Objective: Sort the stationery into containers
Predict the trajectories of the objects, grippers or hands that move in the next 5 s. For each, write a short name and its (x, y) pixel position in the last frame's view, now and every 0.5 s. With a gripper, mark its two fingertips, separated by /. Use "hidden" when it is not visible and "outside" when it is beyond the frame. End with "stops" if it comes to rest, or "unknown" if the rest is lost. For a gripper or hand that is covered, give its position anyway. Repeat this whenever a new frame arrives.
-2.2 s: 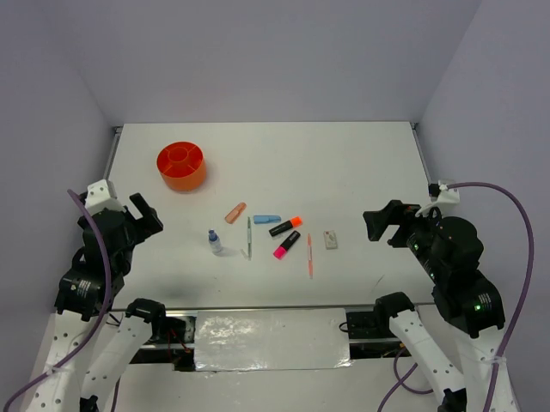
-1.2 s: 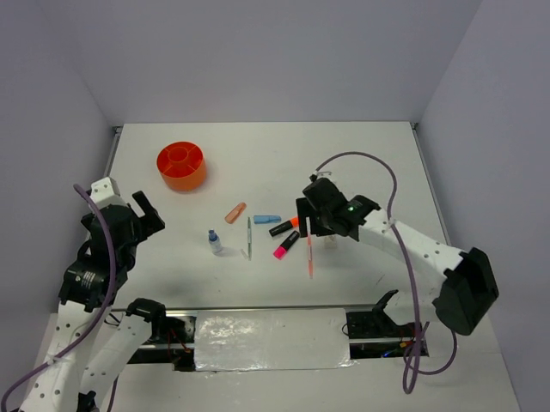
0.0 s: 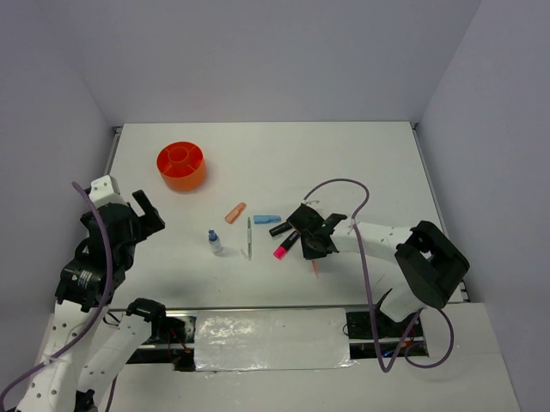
thin orange pen: (312, 257) (319, 236) (331, 238) (332, 242) (330, 244) (329, 246) (329, 248) (327, 248) (314, 251) (287, 256) (275, 252)
robot's left gripper: (123, 222)/(155, 209) (193, 181)/(227, 174) (231, 233)/(256, 227) (231, 240)/(250, 232) (232, 247)/(246, 240) (232, 251)/(244, 245) (235, 253)/(245, 248) (240, 252)/(241, 252) (241, 244)/(243, 243) (260, 202)/(261, 201) (262, 201)/(263, 201)
robot's right gripper: (311, 255)/(313, 255) (318, 235)/(320, 235) (332, 240)/(334, 240) (332, 244)/(334, 244) (329, 248)/(331, 248) (328, 250)/(330, 250) (328, 250)/(330, 250) (327, 250)/(329, 250) (314, 254)/(316, 253) (287, 257)/(288, 256) (270, 259)/(271, 258)

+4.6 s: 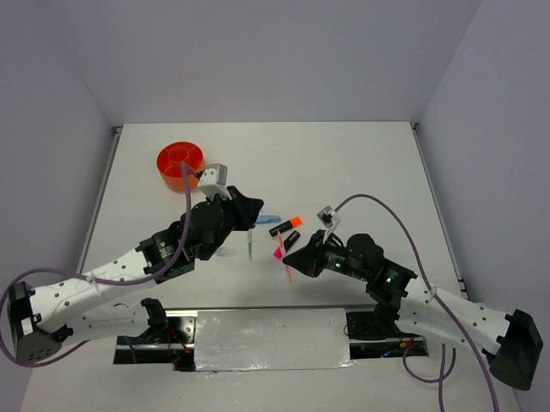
thin orange pen: (284, 256) (274, 251) (271, 246) (272, 243) (273, 241) (273, 238) (270, 229) (271, 228) (273, 229) (276, 229) (278, 228)
robot's left gripper: (260, 200)/(261, 200) (263, 200)/(264, 200) (265, 202)/(266, 202) (266, 203)/(267, 203) (266, 203)/(267, 203) (268, 204)/(269, 204) (267, 203)/(273, 206) (271, 208)/(273, 209) (277, 212)/(278, 213) (270, 202)/(287, 217) (272, 189)/(284, 197)
robot's right gripper: (283, 259)/(284, 258) (270, 258)/(271, 257) (269, 248)/(270, 247) (271, 245)/(272, 244) (271, 244)/(272, 243) (271, 237)/(272, 236) (269, 230)/(270, 229) (267, 229)/(269, 227) (257, 229)/(260, 225) (262, 227)/(263, 225) (263, 228)/(264, 226)

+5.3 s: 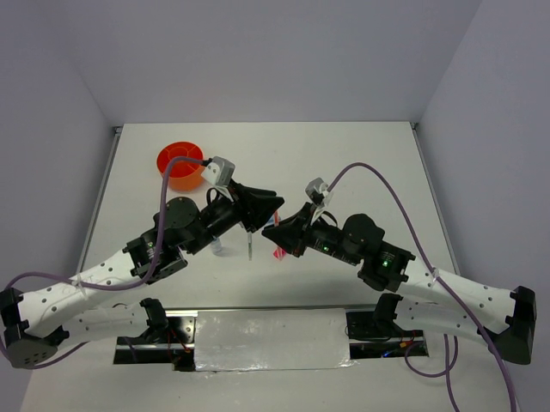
thin orange pen: (278, 228) (279, 227) (277, 207) (279, 216) (278, 217) (274, 215) (212, 161) hidden hidden hidden (178, 150)
clear pen cap: hidden hidden hidden hidden (273, 193) (270, 191) hidden hidden hidden hidden (174, 137)
robot's left gripper: (276, 193)/(283, 198) (282, 198)/(283, 198) (277, 172)/(278, 173) (277, 180)/(279, 181) (275, 197)/(283, 202) (275, 198)/(278, 199) (208, 141)/(211, 141) (165, 119)/(167, 118) (165, 122)/(167, 121) (156, 142)/(182, 133) (189, 112)/(221, 102)
robot's right gripper: (263, 230)/(264, 228) (264, 228)/(266, 227) (261, 202)/(263, 200) (264, 212)/(265, 210) (264, 217)/(265, 215) (255, 228)/(264, 209) (276, 232)/(295, 214) (281, 237)/(298, 217) (275, 242)/(292, 222) (275, 241)/(291, 222) (299, 213)/(324, 212)

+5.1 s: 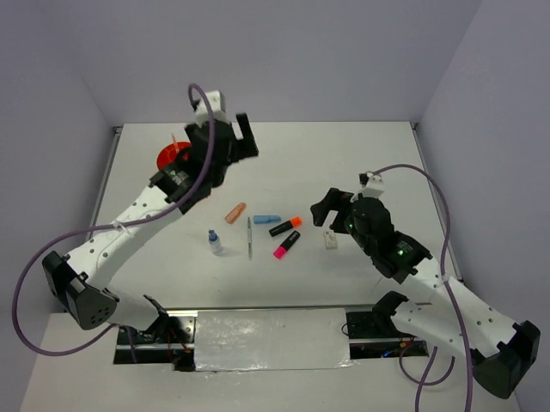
thin green pen: (249, 239) (249, 239) (249, 239) (246, 238) (241, 234) (217, 213) (193, 228) stops
robot's left gripper: (218, 142)/(250, 137) (234, 216)/(260, 215) (238, 233)/(254, 232) (245, 237)/(249, 237) (240, 231)/(243, 231) (210, 207)/(212, 208) (194, 226)/(196, 226) stops
robot's right gripper: (313, 206)/(340, 211) (321, 213)/(347, 220) (319, 216)/(345, 223) (318, 217)/(344, 223) (314, 216)/(339, 226) (279, 211)/(296, 226) (274, 229)/(282, 237) (277, 233)/(282, 238) (280, 233)/(285, 238) stops

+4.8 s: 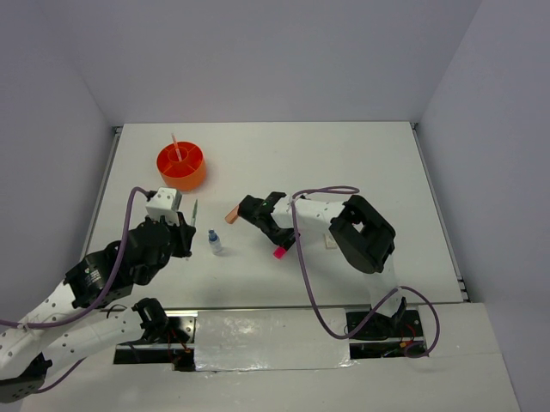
thin green pen: (192, 229) (203, 231) (247, 242) (262, 242) (262, 240) (261, 240) (260, 237) (260, 233) (260, 225) (259, 227) (260, 230)
clear pen cap: hidden hidden (272, 192) (270, 197) (271, 197) (270, 198) (267, 203) (264, 202) (261, 198) (259, 199) (261, 204)
robot's left gripper: (192, 227)/(195, 227) (204, 228)/(206, 228) (253, 243)/(255, 244) (263, 239)/(264, 240) (262, 238)/(263, 240) (262, 237)/(262, 239) (260, 235)/(261, 237) (259, 228)/(260, 230) (260, 223)/(261, 224) (261, 219)/(268, 229) (269, 227)/(270, 229)
robot's right gripper: (280, 236)/(281, 238) (271, 222)/(273, 223) (272, 194)/(273, 194) (270, 195)/(271, 195) (272, 194)/(273, 194) (271, 196)/(272, 195) (267, 203)/(268, 202) (264, 201)/(265, 201) (255, 214)/(259, 209) (256, 213)/(257, 212) (253, 221)/(261, 210)

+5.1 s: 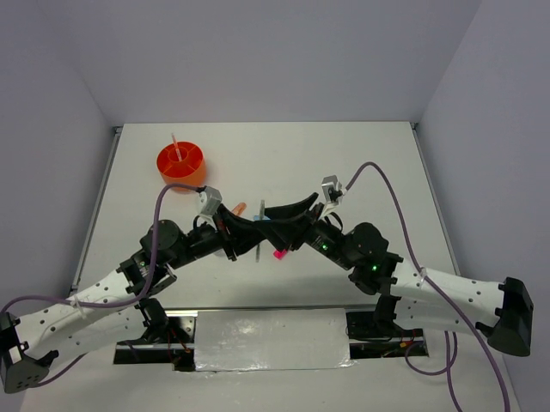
thin green pen: (260, 231) (260, 234) (258, 234) (245, 234) (239, 235) (241, 234) (245, 230) (246, 214) hidden hidden hidden
clear pen cap: (262, 205) hidden hidden hidden hidden hidden (253, 206) (249, 191) hidden hidden hidden
robot's left gripper: (269, 228)/(270, 230) (271, 234)/(272, 236) (269, 233)/(270, 235) (256, 233)/(257, 235) (249, 235)/(250, 237) (248, 233)/(249, 235) (255, 228)/(256, 230) (251, 204)/(253, 206) (168, 125)/(171, 124) (165, 119)/(167, 118) (164, 132)/(166, 131)
robot's right gripper: (254, 221)/(262, 209) (256, 208)/(263, 200) (258, 206)/(259, 205) (246, 208)/(247, 207) (241, 211)/(242, 210) (243, 210)/(244, 209) (251, 226)/(256, 221) (269, 226)/(282, 216) (293, 234)/(306, 224) (288, 246)/(303, 232) (288, 245)/(304, 230)

